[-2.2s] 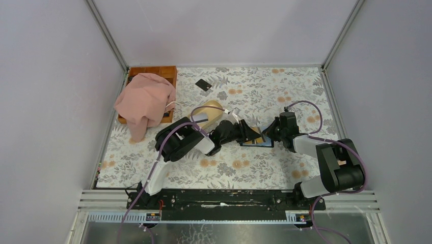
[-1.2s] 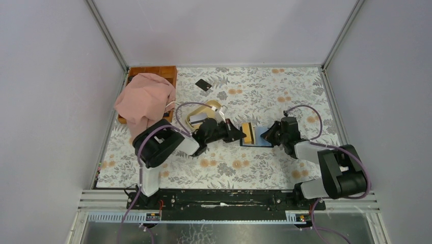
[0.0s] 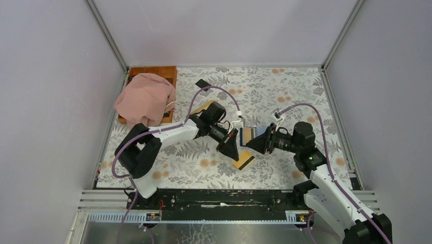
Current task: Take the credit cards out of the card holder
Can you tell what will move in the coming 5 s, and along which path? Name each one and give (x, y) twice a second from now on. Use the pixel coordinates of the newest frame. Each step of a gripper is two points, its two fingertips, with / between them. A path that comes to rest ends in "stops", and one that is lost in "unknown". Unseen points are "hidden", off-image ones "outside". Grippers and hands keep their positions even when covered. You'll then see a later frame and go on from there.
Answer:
gold credit card: (244, 160) (243, 157) (244, 154) (239, 138) (221, 117) (206, 108) (202, 112) (200, 116) stops
robot's left gripper: (239, 159)/(239, 159) (240, 155)/(240, 155) (238, 151)/(238, 151) (204, 123)/(215, 126) (190, 125)/(200, 125) (188, 126)/(198, 126) (188, 129)/(198, 129) (188, 129)/(198, 129) (189, 130)/(199, 130) (221, 138)/(221, 138) (240, 135)/(242, 135)
robot's right gripper: (246, 144)/(249, 142) (245, 147)/(247, 145) (246, 145)/(246, 145) (241, 129)/(241, 129) (220, 99)/(220, 99) (206, 97)/(206, 97) (204, 107)/(204, 107) (202, 112)/(205, 113) (215, 112)/(217, 111) (240, 114)/(240, 114) (254, 133)/(254, 133)

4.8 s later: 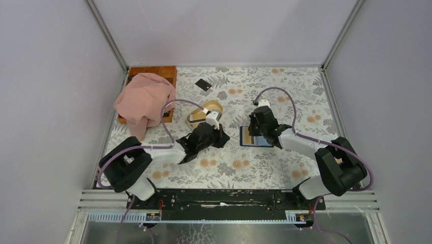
robot's left gripper: (230, 138)/(230, 138) (243, 137)/(244, 137) (244, 140)/(244, 140) stops
robot's right gripper: (250, 128)/(250, 128) (261, 135)/(261, 135) (260, 135)/(260, 135) (255, 135)/(257, 135) (254, 135)/(257, 135) (254, 135)/(258, 136) (251, 135)/(255, 135) (252, 132)/(254, 133) (251, 131)/(251, 131) (255, 134)/(255, 134) (257, 135)/(257, 135)

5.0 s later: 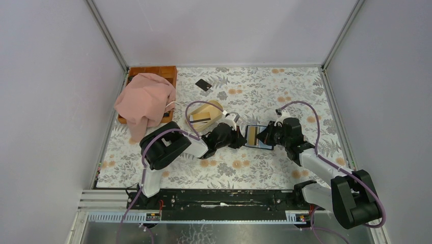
gold credit card: (252, 135) (251, 135) (249, 134) (250, 134) (256, 137) (262, 139) (261, 136) (264, 137) (255, 144) (248, 150) (245, 156)
robot's left gripper: (247, 141)/(247, 141) (247, 141)/(247, 141) (247, 141)/(247, 141) (248, 140)/(248, 140) (249, 140)/(249, 140) (249, 140)/(249, 140) (249, 141)/(249, 141) (248, 141)/(248, 141) (240, 130)/(248, 132) (244, 135)/(244, 137) (245, 148)/(244, 148)
robot's right gripper: (257, 136)/(257, 136) (256, 136)/(256, 136) (251, 134)/(255, 134) (252, 134)/(255, 135) (252, 140)/(255, 140) (254, 140)/(256, 140) (257, 140)/(258, 140) (263, 142)/(263, 142) (257, 146)/(257, 146) (250, 156)/(250, 156) (248, 159)/(248, 159)

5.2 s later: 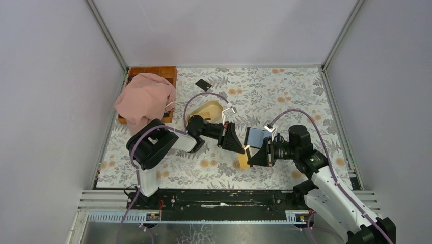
gold credit card: (244, 158) (244, 144) (244, 130) (244, 129) (246, 130) (245, 115) (223, 108) (208, 113) (201, 117) (199, 121) (199, 121)
robot's left gripper: (245, 151)/(245, 151) (242, 135)/(242, 135) (238, 125)/(238, 125) (238, 124)/(238, 124) (241, 126)/(241, 126) (208, 120)/(211, 118) (195, 124)/(202, 122) (188, 133)/(197, 130) (187, 133)/(196, 130) (188, 133)/(196, 131) (219, 139)/(219, 139)
robot's right gripper: (248, 161)/(248, 161) (250, 150)/(255, 146) (251, 139)/(254, 137) (250, 136)/(252, 134) (250, 132)/(250, 132) (251, 117)/(251, 117) (226, 104)/(226, 104) (209, 111)/(209, 111) (204, 115)/(206, 115) (209, 105)/(215, 103) (245, 121)/(245, 121)

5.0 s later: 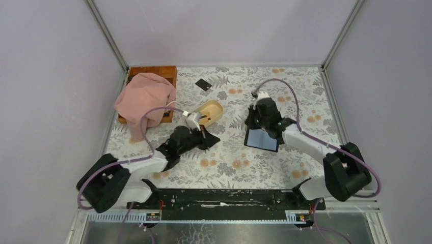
robot's left gripper: (220, 139)/(220, 139) (241, 135)/(241, 135) (249, 136)/(249, 136) (252, 137)/(252, 137) (254, 137)/(254, 137) (256, 134)/(256, 134) (257, 134)/(257, 134) (255, 138)/(255, 138) (271, 162)/(271, 162) (249, 130)/(250, 130) (245, 136)/(247, 136)
robot's right gripper: (246, 121)/(246, 121) (262, 139)/(262, 139) (265, 141)/(265, 141) (265, 142)/(265, 142) (265, 142)/(265, 142) (265, 142)/(265, 142) (266, 142)/(266, 142) (265, 142)/(265, 142) (255, 135)/(255, 135) (259, 128)/(260, 128) (259, 135)/(259, 135)

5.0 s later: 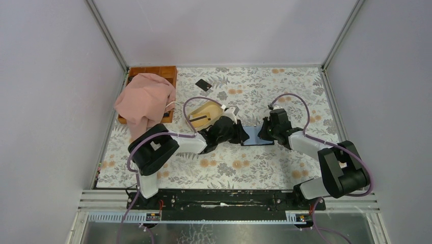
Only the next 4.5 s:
robot's left gripper: (247, 135)/(248, 136) (242, 138)/(242, 138) (243, 139)/(243, 139) (247, 140)/(247, 140) (251, 137)/(251, 137) (257, 131)/(257, 131) (254, 133)/(255, 133) (238, 132)/(241, 132) (241, 133)/(242, 133) (245, 130)/(250, 129)
robot's right gripper: (259, 134)/(259, 134) (258, 135)/(258, 135) (257, 136)/(257, 136) (258, 135)/(258, 135) (258, 134)/(258, 134) (260, 132)/(260, 132) (268, 126)/(269, 126) (266, 130)/(267, 130) (265, 137)/(265, 137) (264, 137)/(264, 137)

